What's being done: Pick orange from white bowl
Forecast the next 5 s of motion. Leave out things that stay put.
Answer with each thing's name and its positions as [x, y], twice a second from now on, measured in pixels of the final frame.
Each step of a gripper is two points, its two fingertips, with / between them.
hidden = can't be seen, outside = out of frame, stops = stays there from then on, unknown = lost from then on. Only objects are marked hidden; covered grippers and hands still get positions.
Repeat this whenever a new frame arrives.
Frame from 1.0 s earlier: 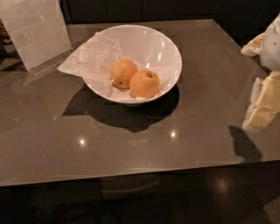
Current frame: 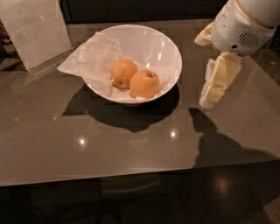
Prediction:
robot gripper: [204, 105]/[196, 41] [186, 97]/[177, 39] [181, 96]/[174, 39] [166, 94]/[160, 43] [161, 95]/[158, 45] [161, 95]/[160, 49] [156, 92]/[158, 56] [151, 91]/[154, 58] [146, 89]/[149, 59] [143, 90]/[145, 62] [141, 93]/[143, 67]

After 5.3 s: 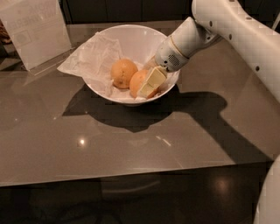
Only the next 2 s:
orange: [145, 84] [144, 84] [145, 84] [148, 75] [152, 63]
robot gripper: [140, 95]/[142, 70] [139, 96]/[142, 73] [142, 94]/[143, 73] [143, 86]/[145, 64] [147, 77]/[150, 49]

